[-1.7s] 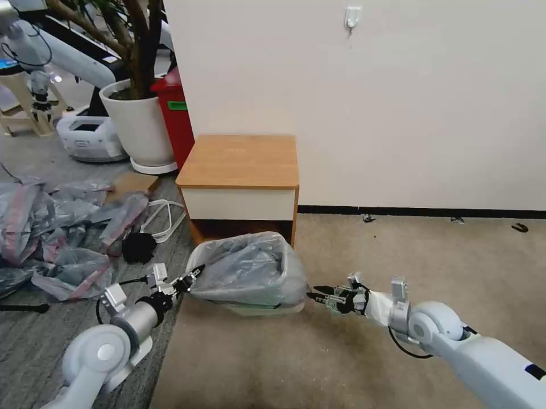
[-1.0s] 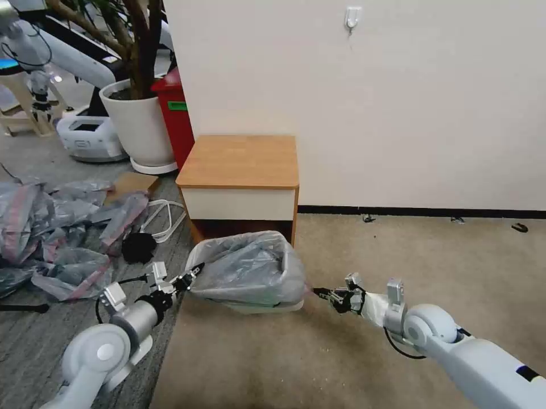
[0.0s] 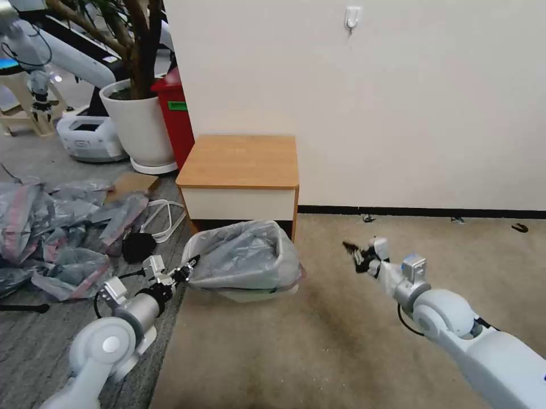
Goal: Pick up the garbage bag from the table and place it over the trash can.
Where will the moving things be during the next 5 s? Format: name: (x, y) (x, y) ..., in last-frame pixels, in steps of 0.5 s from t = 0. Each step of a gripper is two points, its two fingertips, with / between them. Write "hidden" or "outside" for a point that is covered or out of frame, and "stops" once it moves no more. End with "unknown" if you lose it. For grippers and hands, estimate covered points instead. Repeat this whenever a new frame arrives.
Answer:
gray plastic garbage bag: (244, 258) (246, 269) (249, 276) (253, 281) (256, 287) (257, 288) (259, 288) (264, 289) stops
light green trash can: (243, 262) (246, 271) (249, 277) (253, 283) (256, 288) (257, 289) (259, 289) (264, 290) stops
robot's left gripper: (198, 258)/(199, 257) (203, 262)/(204, 261) (207, 263)/(209, 263) (217, 265)/(219, 265) (218, 263)/(220, 263) (218, 262)/(220, 262) (219, 262)/(221, 262) (224, 264)/(226, 265) (228, 265)/(230, 265) stops
robot's right gripper: (343, 247)/(343, 247) (330, 204)/(330, 204) (286, 256)/(286, 256) (278, 283)/(278, 283) (269, 281)/(269, 281) (266, 283)/(265, 283) (265, 283)/(265, 284) (263, 284)/(263, 284) (266, 287)/(265, 287) (261, 284)/(261, 284) (260, 286)/(260, 287)

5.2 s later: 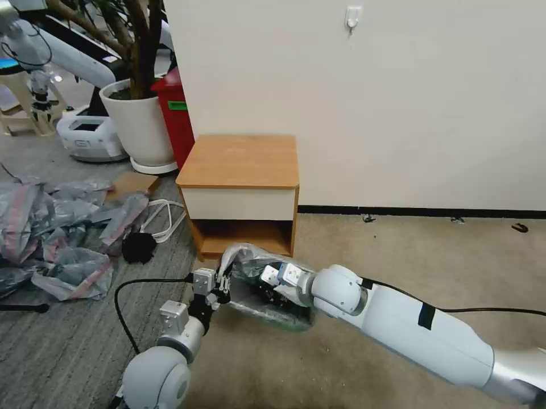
gray plastic garbage bag: (266, 288) (268, 288) (269, 289) (270, 289) (270, 289) (268, 288) (264, 286) (259, 282) (256, 279) (261, 282) (274, 293)
light green trash can: (266, 289) (268, 290) (269, 290) (270, 291) (270, 291) (268, 289) (264, 288) (259, 284) (256, 281) (261, 284) (274, 299)
robot's left gripper: (230, 263)/(232, 263) (231, 263)/(233, 263) (232, 263)/(235, 263) (233, 263)/(235, 264) (232, 264)/(234, 264) (230, 263)/(232, 263) (227, 262)/(229, 262) (222, 262)/(224, 262) (218, 261)/(220, 261) (215, 270)/(217, 269) (230, 292)/(232, 291)
robot's right gripper: (261, 286)/(261, 286) (261, 288)/(261, 288) (262, 286)/(262, 286) (268, 288)/(267, 288) (268, 290)/(268, 290) (265, 287)/(265, 287) (262, 285)/(262, 286) (258, 280)/(258, 280) (267, 271)/(267, 271) (333, 194)/(333, 194) (399, 173)/(388, 176)

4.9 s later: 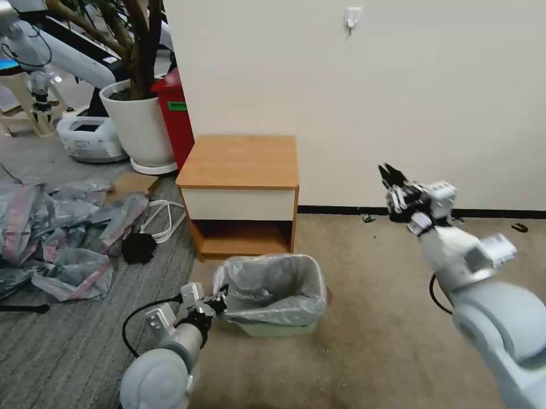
gray plastic garbage bag: (271, 291) (284, 305) (283, 309) (282, 310) (276, 308) (273, 309) stops
light green trash can: (271, 296) (284, 312) (282, 315) (282, 316) (276, 314) stops
robot's left gripper: (227, 289)/(229, 288) (240, 301)/(242, 300) (240, 303)/(242, 302) (239, 306)/(241, 305) (232, 302)/(240, 299) (225, 306)/(245, 299) (217, 303)/(238, 295) (179, 265)/(210, 262) (117, 251)/(168, 248) (122, 264)/(171, 261) (137, 266)/(183, 263)
robot's right gripper: (392, 168)/(385, 170) (418, 194)/(384, 199) (425, 202)/(376, 208) (423, 204)/(375, 209) (420, 204)/(373, 209) (419, 206)/(372, 211) (417, 208)/(369, 213) (426, 207)/(377, 212) (431, 214)/(379, 220) (406, 244)/(362, 249) (409, 250)/(366, 251)

